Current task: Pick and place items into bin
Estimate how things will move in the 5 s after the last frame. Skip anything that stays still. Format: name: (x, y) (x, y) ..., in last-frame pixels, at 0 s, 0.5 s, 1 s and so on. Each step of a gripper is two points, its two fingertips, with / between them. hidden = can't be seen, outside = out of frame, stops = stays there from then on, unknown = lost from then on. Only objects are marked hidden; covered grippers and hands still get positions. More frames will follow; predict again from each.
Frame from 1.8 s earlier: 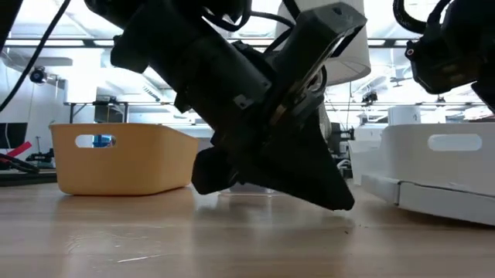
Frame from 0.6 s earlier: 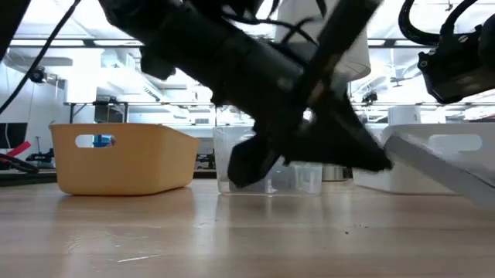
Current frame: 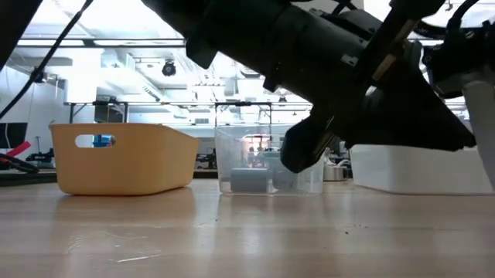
flat white cardboard box: (487, 135) (489, 139) (490, 141) (491, 141) hidden (486, 158) (467, 90) (445, 38) (429, 93) (430, 142) hidden
robot's left gripper: (468, 133)/(468, 133) (474, 121)/(474, 121) (472, 119)/(472, 119) (474, 110)/(474, 110) (478, 105)/(478, 105) (484, 93)/(484, 93) (392, 53)/(392, 53) (260, 28)/(260, 28) outside outside outside
robot's right gripper: outside outside outside outside/(472, 80) outside/(486, 126) outside outside outside (412, 82)/(414, 83) (408, 141)/(410, 142) (405, 127)/(426, 133)

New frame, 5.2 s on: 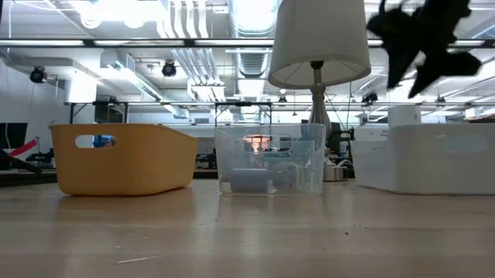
robot's left gripper: outside outside outside outside (151, 18)/(151, 18) (146, 28)/(146, 28) (134, 66)/(134, 66) (130, 79)/(130, 79) (132, 86)/(132, 86) (126, 71)/(126, 71) (126, 71)/(126, 71)
robot's right gripper: (392, 97)/(409, 105) (388, 23)/(393, 40) outside (418, 18)/(418, 31) outside outside/(404, 6) (400, 36)/(395, 46) (386, 66)/(385, 74) (385, 69)/(384, 76) (385, 67)/(384, 74) (379, 80)/(381, 85)

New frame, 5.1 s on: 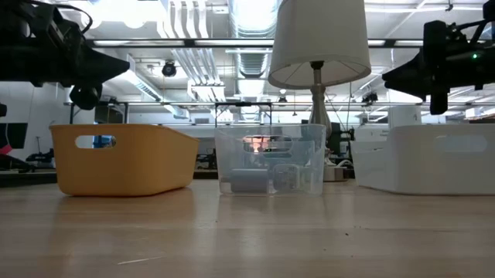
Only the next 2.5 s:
robot's left gripper: (126, 72)/(126, 72) (128, 80)/(128, 80) (129, 85)/(129, 85) (129, 90)/(129, 90) stops

